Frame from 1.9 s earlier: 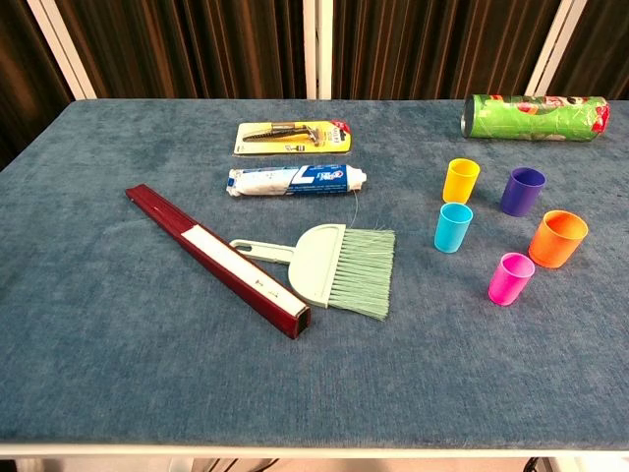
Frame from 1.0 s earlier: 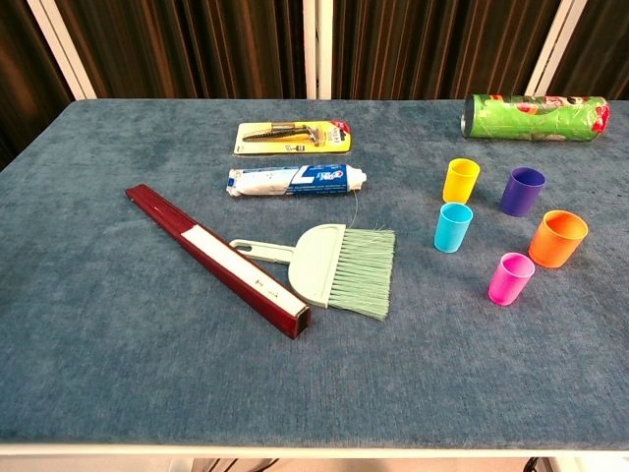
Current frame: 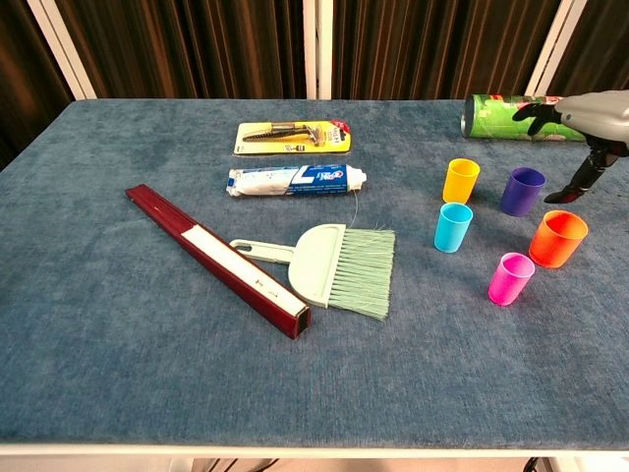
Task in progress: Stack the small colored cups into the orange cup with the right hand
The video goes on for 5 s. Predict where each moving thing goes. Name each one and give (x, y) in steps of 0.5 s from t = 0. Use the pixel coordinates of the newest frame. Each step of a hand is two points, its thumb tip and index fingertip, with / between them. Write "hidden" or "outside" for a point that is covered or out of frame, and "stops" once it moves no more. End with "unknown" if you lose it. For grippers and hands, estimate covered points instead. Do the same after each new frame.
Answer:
purple cup: (523, 192) (522, 191) (520, 189) (529, 183) (561, 163) (591, 184) (579, 203) (559, 237) stops
five-fingered robot hand: (546, 201)/(514, 119) (530, 206)/(507, 146) (519, 202)/(509, 169) (526, 197)/(519, 163) (558, 178)/(552, 141) (591, 202)/(577, 166) (577, 221)/(563, 185) (584, 224)/(546, 172) (550, 188)/(518, 129) (479, 182)/(451, 124) (454, 200)/(433, 154)

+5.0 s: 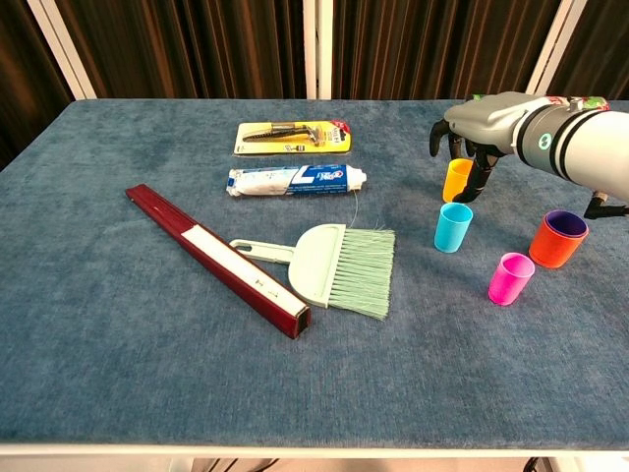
yellow cup: (461, 181) (461, 181) (462, 181) (489, 156) (560, 166) (589, 196) (560, 232) stops
five-fingered robot hand: (454, 200)/(433, 154) (453, 197)/(446, 170) (455, 195)/(450, 168) (482, 170)/(477, 138) (554, 182)/(546, 150) (583, 212)/(573, 182) (579, 226)/(552, 186) (542, 215)/(513, 169) (463, 238)/(432, 190) (447, 244)/(429, 209) (447, 239)/(438, 211)

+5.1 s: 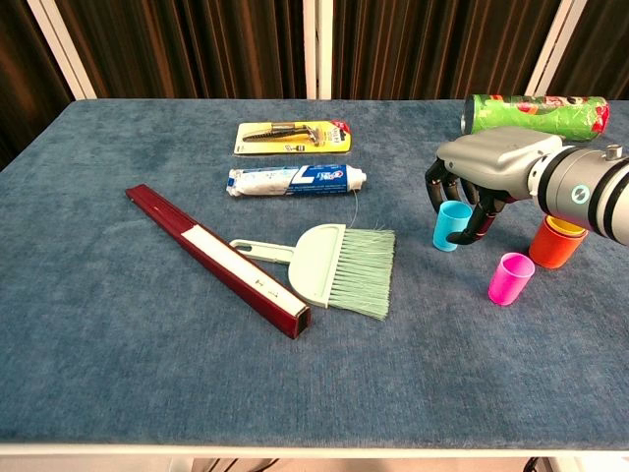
light blue cup: (452, 225) (465, 199) (579, 181) (585, 205) (577, 210) (560, 234) (560, 234) hidden hidden hidden (560, 234)
pink cup: (511, 278) (511, 278) (511, 278) (511, 278) (511, 278) (511, 278) (511, 278) (511, 278) (511, 278) (515, 274) (537, 235)
five-fingered robot hand: (447, 238)/(439, 211) (460, 211)/(452, 184) (572, 197)/(563, 166) (579, 221)/(570, 190) (576, 221)/(561, 183) (575, 238)/(530, 167) (546, 268)/(491, 196) (520, 299)/(481, 244) (510, 297)/(487, 257) (508, 292)/(497, 261) (527, 252)/(522, 223)

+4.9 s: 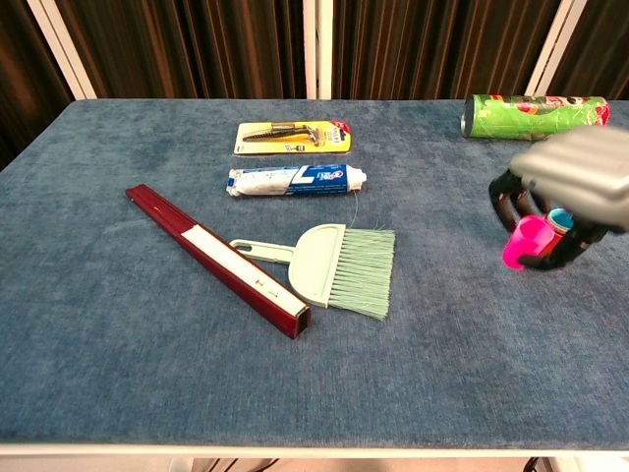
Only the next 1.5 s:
pink cup: (528, 242) (562, 214) (583, 202) (579, 213)
five-fingered robot hand: (519, 260)/(513, 231) (551, 230)/(548, 202) (574, 216)/(568, 186) (577, 228)/(563, 193)

